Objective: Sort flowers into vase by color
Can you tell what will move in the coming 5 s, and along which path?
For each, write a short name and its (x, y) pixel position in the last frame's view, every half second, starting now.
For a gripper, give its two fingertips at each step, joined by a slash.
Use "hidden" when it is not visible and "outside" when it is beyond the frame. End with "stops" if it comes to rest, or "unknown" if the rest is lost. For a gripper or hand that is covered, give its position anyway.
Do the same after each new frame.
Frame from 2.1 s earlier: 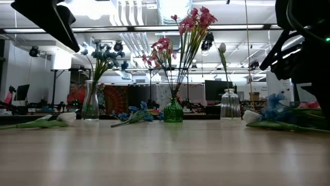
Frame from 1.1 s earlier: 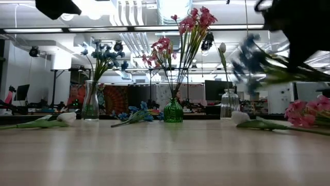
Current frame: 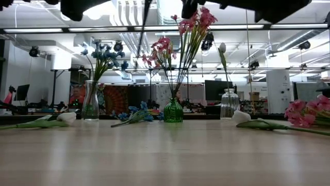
blue flower bunch: (146, 10) (134, 14) (123, 18) (120, 15) (99, 9) (94, 9) (88, 13) (89, 22) (91, 27) (92, 33) (92, 42)
robot's left gripper: outside (130, 6)/outside outside outside (105, 6)/(105, 6) (97, 17)/(97, 17) (91, 29)/(91, 29) (91, 35)/(92, 35) (93, 43)/(93, 43) (94, 48)/(96, 48) (93, 51)/(98, 50)
robot's right gripper: outside outside outside outside (157, 11)/(160, 19) (158, 18)/(161, 25) (158, 18)/(161, 25) (158, 21)/(161, 28) stops

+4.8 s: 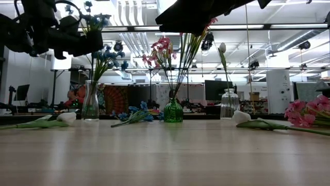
blue flower bunch: (93, 36) (92, 51) (91, 63) (90, 63) stops
robot's left gripper: (94, 50)/(96, 50) (91, 55)/(101, 53) (85, 63)/(97, 64) (73, 67)/(86, 68) (69, 64)/(81, 64) (46, 55)/(60, 53) (94, 12)/outside (104, 0)/outside (94, 8)/outside (99, 46)/(103, 28) (102, 78)/(108, 73)
robot's right gripper: (158, 22)/(161, 29) (158, 21)/(161, 29) (158, 23)/(162, 31) (158, 23)/(162, 31) (161, 26)/(165, 35) (181, 12)/(185, 23) (207, 23)/(211, 41) (296, 75)/(306, 78) (300, 83)/(309, 84) (274, 79)/(280, 82) (287, 76)/(295, 81)

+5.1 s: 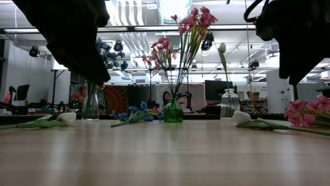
white tulip: (268, 123) (268, 123) (262, 111) (253, 90) (243, 70) (226, 35) (223, 22) (228, 23) (230, 25) (232, 26) (232, 27)
robot's left gripper: (102, 82)/(107, 79) (107, 83)/(105, 81) (110, 79)/(110, 79) (112, 77)/(113, 78) (116, 74)/(117, 74) (118, 69)/(109, 69) outside outside outside outside (112, 2)/outside
robot's right gripper: (283, 76)/(292, 82) (283, 114)/(296, 114) (262, 130)/(274, 129) (266, 128)/(266, 128) (235, 69)/(235, 70) (212, 22)/(213, 22) (214, 3)/(214, 3) (231, 14)/(231, 15) (232, 7)/(232, 8) (230, 17)/(230, 17) (229, 19)/(229, 20)

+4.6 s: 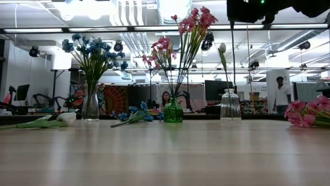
white tulip: (232, 27) (232, 27) (231, 28) (230, 28) (229, 32) (228, 35) (228, 36) (228, 37) (230, 45) (231, 50) (232, 54)
robot's left gripper: outside (113, 4)/outside (113, 5)/outside (118, 5)/outside (119, 2)/outside outside outside outside outside (114, 1)/outside (114, 9)/(106, 1)
robot's right gripper: (229, 19)/(230, 19) (229, 20)/(229, 20) (229, 19)/(229, 19) (228, 19)/(228, 19) (228, 19)/(229, 19) (227, 28)/(227, 28) (226, 28)/(227, 28) (226, 28)/(228, 29) (224, 30)/(231, 31) (225, 29)/(236, 31) (227, 24)/(240, 26)

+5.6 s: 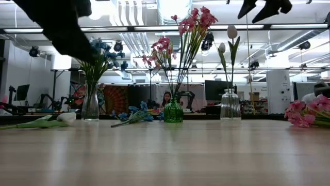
white tulip: (233, 58) (236, 57) (239, 55) stops
blue flower bunch: (137, 116) (137, 116) (137, 116) (137, 116) (137, 116) (137, 116) (137, 116) (137, 114) (136, 108) (136, 102) (133, 88)
robot's left gripper: (94, 62)/(92, 52) (63, 81)/(64, 74) (18, 104)/(24, 107) (13, 108)/(15, 114) (36, 100)/(38, 102) (113, 83)/(122, 84) (127, 106)/(140, 108) (128, 121)/(139, 124) (132, 123)/(134, 123) (125, 113)/(125, 113) (112, 83)/(112, 83)
robot's right gripper: (239, 18)/(252, 21) (241, 30)/(254, 35) (249, 35)/(262, 38) (246, 24)/(259, 29) (245, 8)/(257, 15) (244, 9)/(256, 15) (244, 12)/(256, 17) (244, 12)/(256, 17) (245, 13)/(256, 17) (245, 13)/(257, 18) (248, 13)/(260, 17)

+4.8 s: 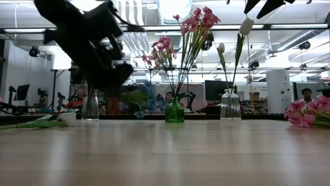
blue flower bunch: (136, 98) (133, 65) (138, 19) (64, 3) (85, 17) (105, 16) (120, 9) (124, 10) (127, 11) (136, 10) (146, 13)
robot's left gripper: (118, 96)/(118, 96) (104, 64)/(104, 64) (100, 21)/(100, 21) outside outside outside outside (131, 4)/(131, 3) (133, 4)/(133, 4) (134, 19)/(135, 15) (133, 29)/(135, 20)
robot's right gripper: (245, 13)/(257, 18) (253, 17)/(265, 21) (254, 21)/(262, 29) (254, 22)/(255, 34) (247, 5)/(238, 24) outside outside/(162, 8) outside outside outside (140, 9)/(141, 9)

